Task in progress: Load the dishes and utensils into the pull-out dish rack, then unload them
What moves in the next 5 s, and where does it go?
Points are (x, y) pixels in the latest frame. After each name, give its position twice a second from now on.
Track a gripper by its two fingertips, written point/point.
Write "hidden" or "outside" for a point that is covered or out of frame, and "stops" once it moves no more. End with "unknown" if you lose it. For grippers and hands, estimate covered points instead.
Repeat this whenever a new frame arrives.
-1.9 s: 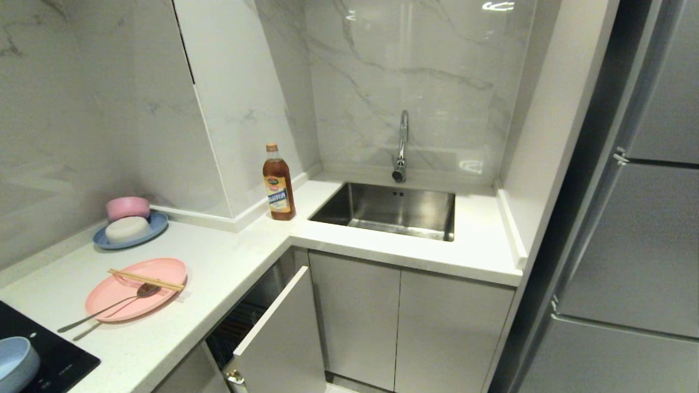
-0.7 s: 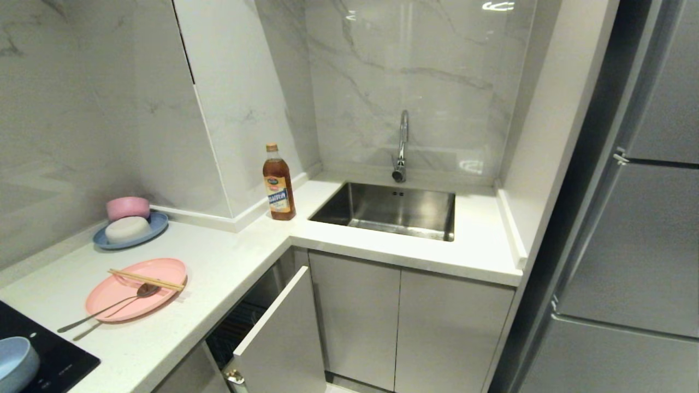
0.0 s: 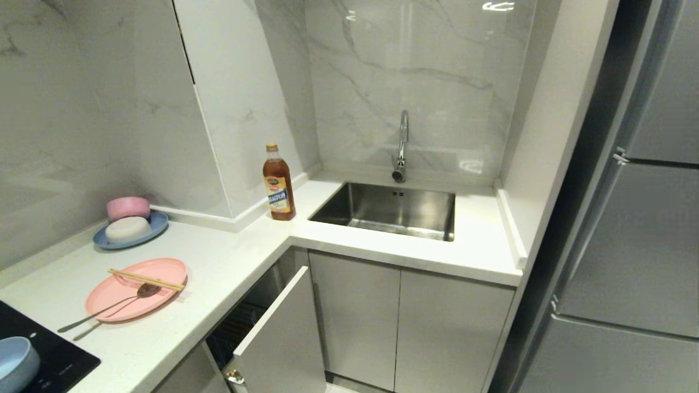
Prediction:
robot's left gripper: outside outside (84, 272)/(85, 272) (184, 274)/(185, 274) (223, 280)/(224, 280) (253, 289)/(253, 289) (261, 296)/(262, 297) (263, 298)/(264, 299) (254, 301)/(277, 303) (251, 304)/(285, 307) (253, 306)/(290, 310)

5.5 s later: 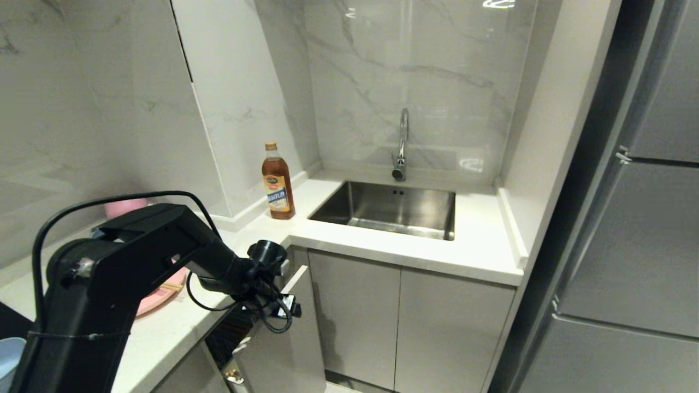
pull-out dish rack drawer: (265, 337) (267, 337) (271, 339) (275, 339) (280, 341) (281, 341) (281, 341) (282, 341) (284, 342) (290, 344) (296, 346)
robot's left gripper: (259, 309)/(297, 314) (267, 312)/(305, 318) (275, 313)/(313, 320) (283, 316)/(322, 324) (287, 316)/(326, 325) (294, 317)/(333, 328) (296, 318)/(334, 330) (297, 323)/(335, 335) (304, 325)/(342, 340) (316, 328)/(351, 351) (326, 331)/(358, 362)

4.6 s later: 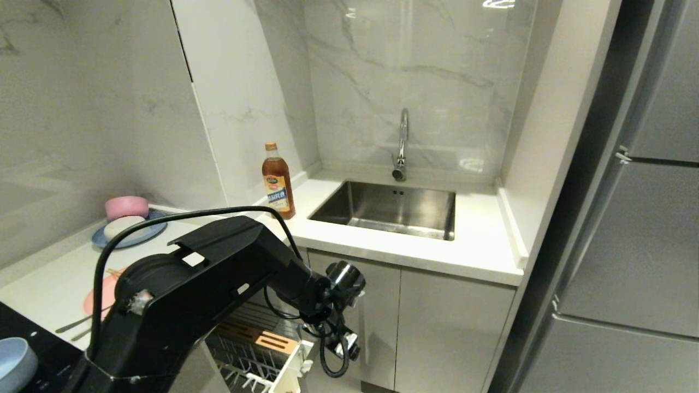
pull-out dish rack drawer: (292, 344) (297, 346) (302, 347) (304, 348) stops
robot's left gripper: (318, 329)/(353, 354) (328, 330)/(360, 362) (337, 332)/(367, 367) (344, 336)/(372, 374) (351, 340)/(378, 381) (352, 337)/(379, 377) (342, 299)/(376, 329) (310, 247)/(334, 257) (217, 220)/(218, 220) outside outside

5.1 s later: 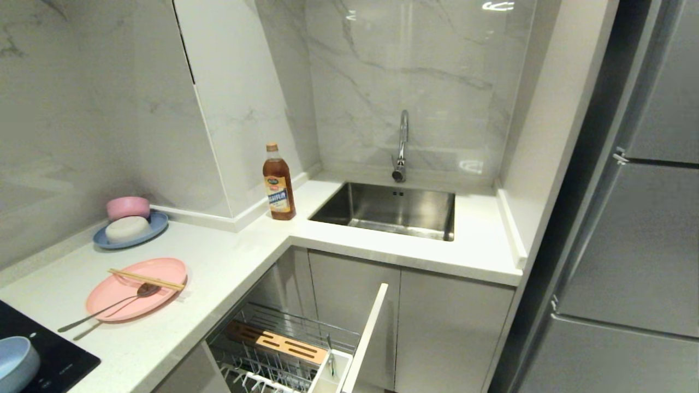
pull-out dish rack drawer: (309, 349) (309, 349) (309, 349) (309, 349) (307, 346) (303, 335) (301, 326) (299, 317) (298, 316) (298, 316) (295, 310)

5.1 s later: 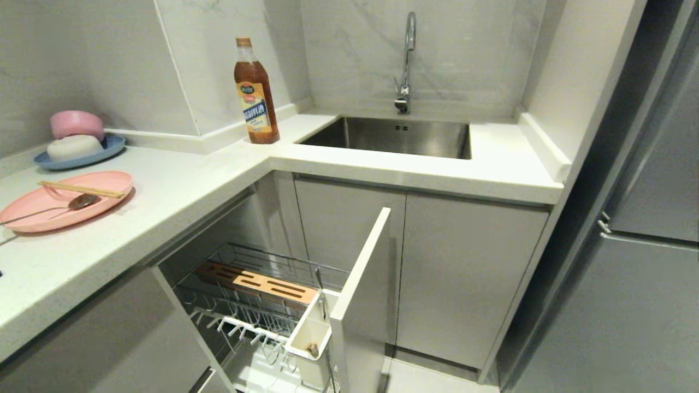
pull-out dish rack drawer: (295, 309) (289, 300) (282, 293) (276, 286) stops

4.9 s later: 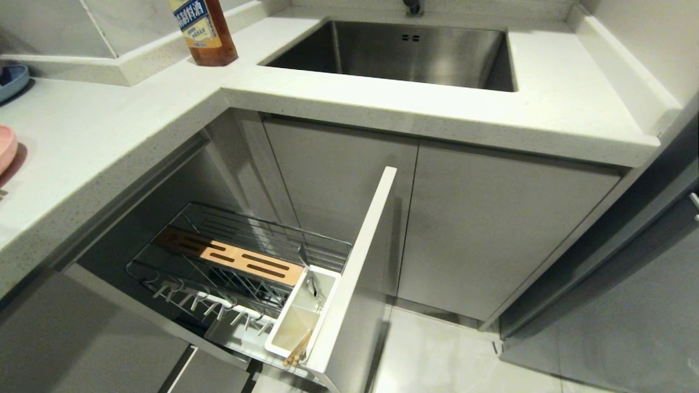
blue bowl: hidden hidden hidden hidden hidden hidden hidden hidden hidden (9, 93) (101, 105)
robot's left gripper: outside outside outside outside outside outside outside outside outside outside/(2, 50) (109, 52)/(111, 50)

